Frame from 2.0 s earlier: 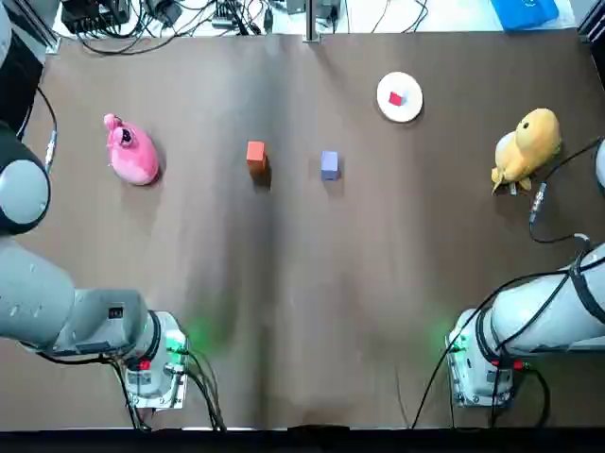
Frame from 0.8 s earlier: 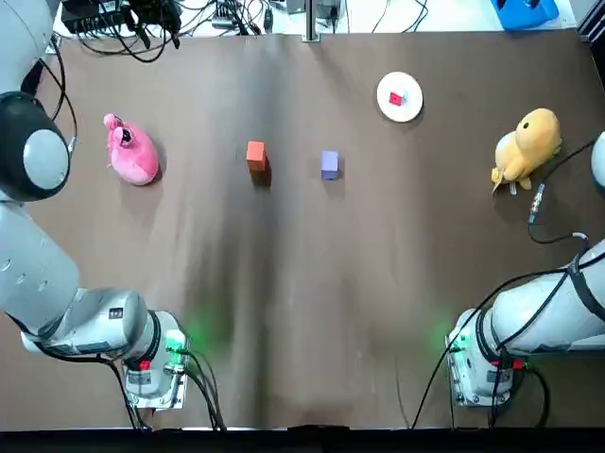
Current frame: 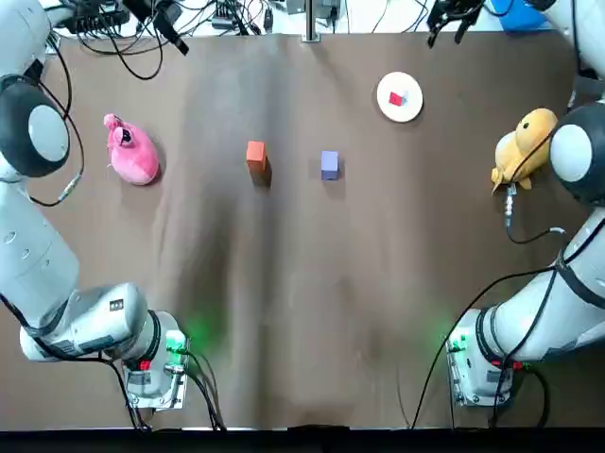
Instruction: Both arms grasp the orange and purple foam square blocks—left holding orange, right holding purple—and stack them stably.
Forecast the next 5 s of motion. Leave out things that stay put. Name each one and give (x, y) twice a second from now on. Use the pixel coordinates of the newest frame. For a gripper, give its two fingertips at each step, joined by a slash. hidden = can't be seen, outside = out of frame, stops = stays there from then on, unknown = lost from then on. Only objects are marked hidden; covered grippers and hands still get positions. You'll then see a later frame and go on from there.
orange foam block: (256, 157) (256, 157) (256, 157) (256, 157) (256, 157) (256, 157) (256, 157) (256, 157) (259, 153) (263, 151) (276, 148)
purple foam block: (329, 165) (329, 165) (329, 165) (329, 165) (329, 165) (329, 165) (329, 165) (329, 165) (329, 165) (327, 159) (319, 140)
left gripper: (186, 51)/(180, 48) (216, 65)/(207, 72) (241, 85)/(233, 105) (253, 105)/(248, 132) (255, 117)/(251, 145) (256, 127)/(251, 154) (258, 134)/(253, 161) (260, 138)/(255, 166) (263, 144)/(259, 164) (268, 145)/(264, 162) (281, 142)/(279, 159)
right gripper: (430, 46)/(458, 42) (406, 64)/(430, 57) (392, 78)/(400, 65) (371, 100)/(369, 80) (353, 132)/(348, 108) (339, 164)/(332, 139) (336, 174)/(330, 150) (334, 177)/(329, 152) (333, 178)/(329, 154) (330, 168)/(327, 152) (322, 150)/(319, 134)

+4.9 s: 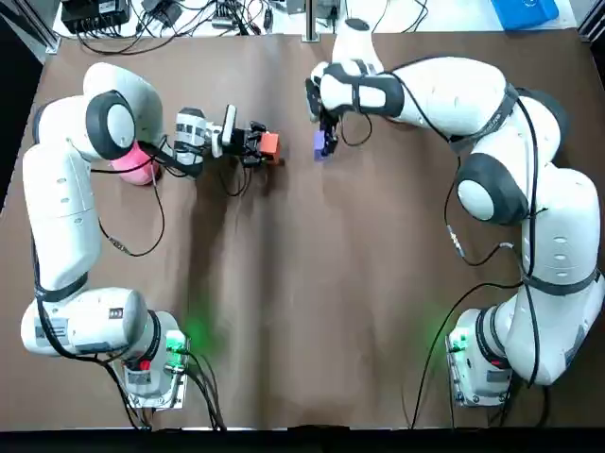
orange foam block: (269, 148) (295, 149) (302, 155) stops
purple foam block: (322, 145) (309, 126) (303, 126) (303, 133) (303, 135) (304, 137) (304, 140) stops
left gripper: (275, 142)/(272, 159) (299, 142)/(297, 159) (306, 147)/(305, 164) stops
right gripper: (325, 155)/(322, 139) (312, 137)/(309, 121) (306, 137)/(304, 120) (306, 143)/(304, 126) (306, 145)/(304, 128) (307, 148)/(305, 131) (307, 150)/(305, 133) stops

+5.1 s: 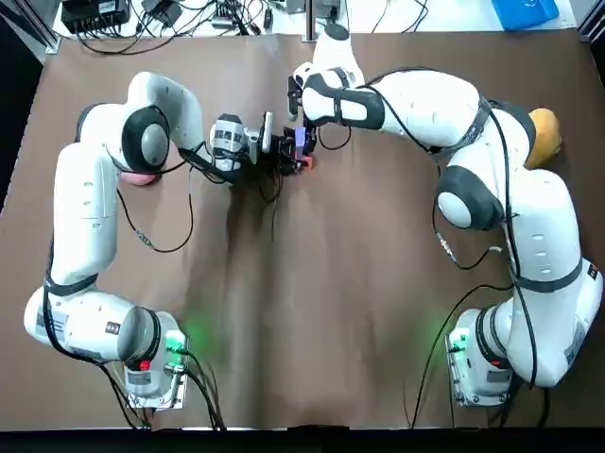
left gripper: (307, 148)/(306, 165) (306, 142)/(304, 169) (305, 141)/(303, 169) (302, 138)/(300, 166) (299, 135)/(297, 164) (295, 133)/(294, 161) (293, 133)/(291, 161) (292, 132)/(290, 160) (286, 123)/(285, 151) (264, 106)/(261, 125) (242, 90)/(237, 98)
right gripper: (306, 154)/(303, 136) (306, 156)/(303, 133) (306, 156)/(303, 132) (306, 156)/(303, 132) (306, 156)/(303, 132) (305, 156)/(303, 132) (304, 155)/(303, 130) (306, 151)/(304, 127) (308, 140)/(307, 115) (334, 109)/(336, 88) (359, 78)/(364, 61)

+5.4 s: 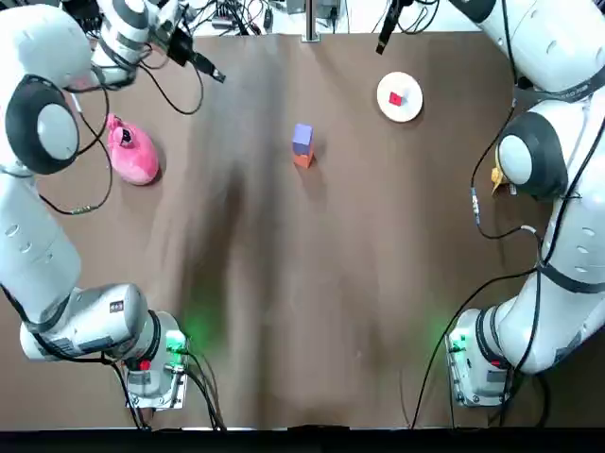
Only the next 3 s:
left gripper: (224, 77)/(217, 77) (181, 66)/(161, 61) outside outside outside outside outside
right gripper: (379, 53)/(387, 40) (441, 19)/(447, 9) outside outside outside (507, 6)/(544, 4) (510, 9)/(548, 6)

